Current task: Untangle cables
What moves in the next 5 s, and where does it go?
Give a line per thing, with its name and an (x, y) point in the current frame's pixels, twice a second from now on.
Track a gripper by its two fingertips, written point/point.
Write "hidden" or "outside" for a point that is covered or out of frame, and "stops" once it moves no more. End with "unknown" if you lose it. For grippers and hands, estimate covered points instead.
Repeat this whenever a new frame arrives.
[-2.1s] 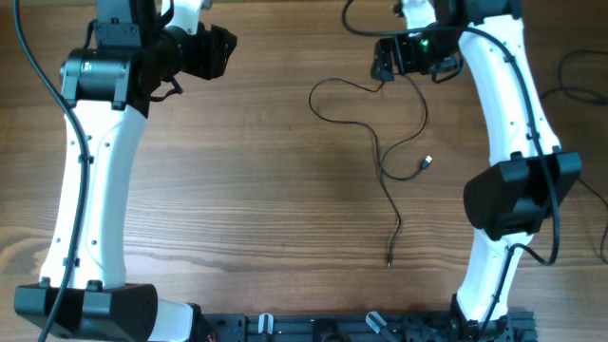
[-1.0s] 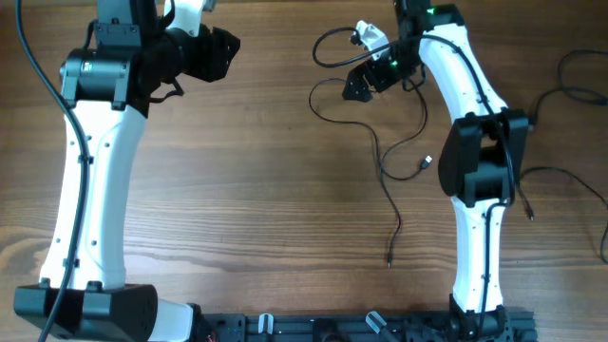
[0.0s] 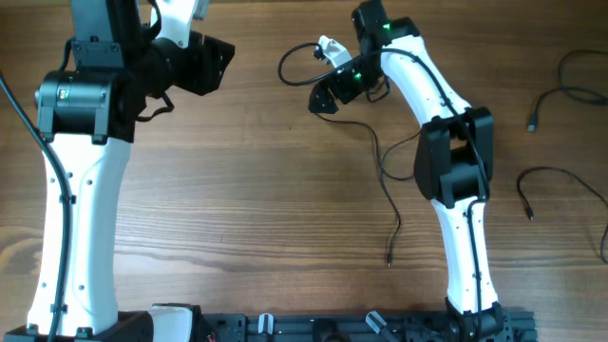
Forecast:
thin black USB cable: (380, 143) (380, 143) (380, 143) (379, 144) (376, 139) (375, 129) (395, 132) (410, 165) (402, 178) (403, 194) (403, 195)
robot's right gripper: (310, 109)/(333, 91) (302, 109)/(326, 93) (302, 111)/(325, 98) (319, 110)/(319, 110) (321, 101)/(322, 101) (353, 18)/(353, 18) (392, 35)/(392, 35) (406, 79)/(406, 79) (387, 115)/(387, 116) (392, 150)/(392, 150) (383, 131)/(384, 131)

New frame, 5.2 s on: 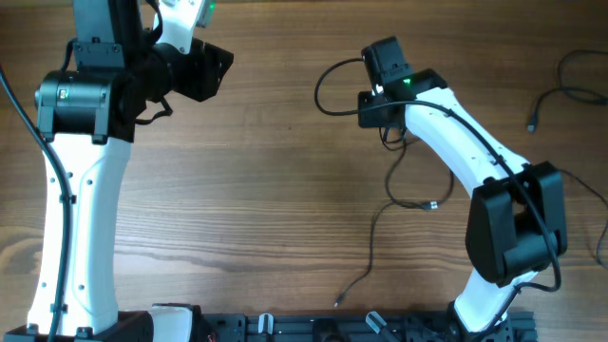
thin black USB cable: (403, 194) (397, 154) (395, 81) (395, 89) (357, 120) (325, 141) stops
robot's right gripper: (376, 112)/(376, 112) (390, 33)/(390, 33) outside outside (353, 33)/(365, 32) (366, 61)/(400, 63) (350, 96)/(377, 102) (333, 103)/(358, 113) (330, 115)/(354, 127) (316, 139)/(340, 152) (312, 145)/(335, 160)

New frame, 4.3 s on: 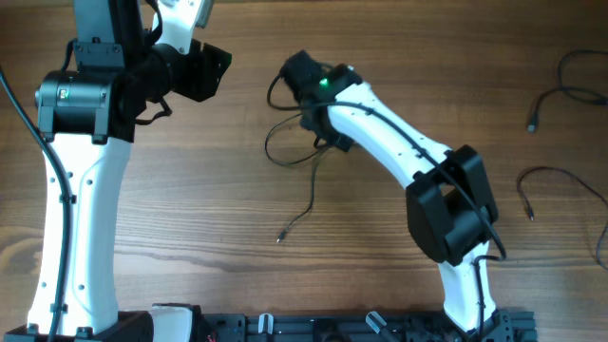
thin black USB cable: (324, 142) (324, 142) (324, 142) (324, 142) (324, 142) (324, 142) (323, 141) (318, 141) (317, 134) (329, 101) (358, 82)
robot's right gripper: (321, 125)/(345, 138) (313, 146)/(337, 161) (309, 143)/(333, 158) (310, 150)/(332, 165) (307, 147)/(329, 162) (307, 148)/(329, 163) (310, 151)/(328, 163) (317, 157)/(321, 160) (303, 144)/(303, 144) (340, 95)/(341, 96) (360, 66)/(360, 67)

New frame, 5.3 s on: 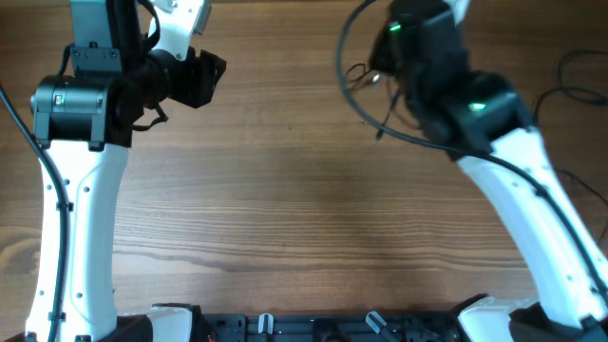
thin black USB cable: (385, 81) (470, 76) hidden hidden hidden (593, 160) (591, 161) (592, 164) (593, 167) (593, 170) (592, 174)
robot's left gripper: (196, 54)/(224, 66) (196, 56)/(224, 67) (199, 56)/(227, 68) (202, 56)/(229, 68) (202, 56)/(229, 68) (203, 57)/(230, 69) (204, 58)/(230, 70) (218, 59)/(245, 72) (218, 58)/(245, 73) (216, 52)/(246, 68) (196, 45)/(236, 64)
robot's right gripper: (402, 27)/(403, 27) outside outside outside outside outside outside outside outside outside outside

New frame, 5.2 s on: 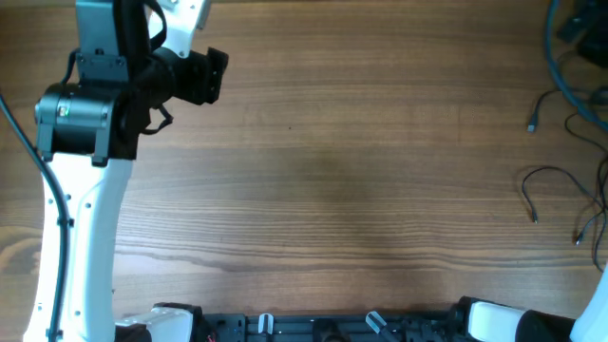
robot's left gripper: (182, 43)/(224, 58) (152, 35)/(201, 40) (174, 3)/(218, 5) (201, 17)/(242, 18) (203, 19)/(256, 24) (199, 22)/(252, 27) (179, 25)/(235, 28) (176, 25)/(232, 28) (176, 33)/(232, 36) (176, 62)/(230, 67) (175, 76)/(229, 80)
robot's right gripper: outside (464, 19)/(531, 30) (391, 15)/(450, 17) (382, 19)/(439, 21) (388, 16)/(446, 19) (389, 15)/(446, 19) (388, 15)/(446, 19) (388, 16)/(446, 19) (389, 17)/(446, 20) (385, 52)/(441, 54) (375, 71)/(430, 72)

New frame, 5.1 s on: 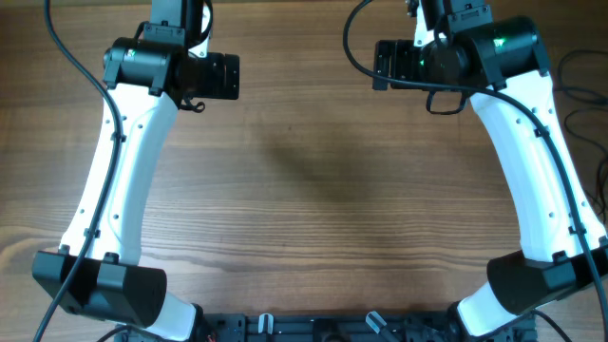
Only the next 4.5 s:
robot's left gripper: (175, 74)/(229, 79) (175, 74)/(229, 78) (175, 74)/(229, 78) (179, 71)/(234, 74) (176, 99)/(230, 94) (172, 162)/(223, 154) (167, 191)/(216, 183) (163, 203)/(212, 195) (159, 212)/(206, 202) (157, 203)/(205, 193)

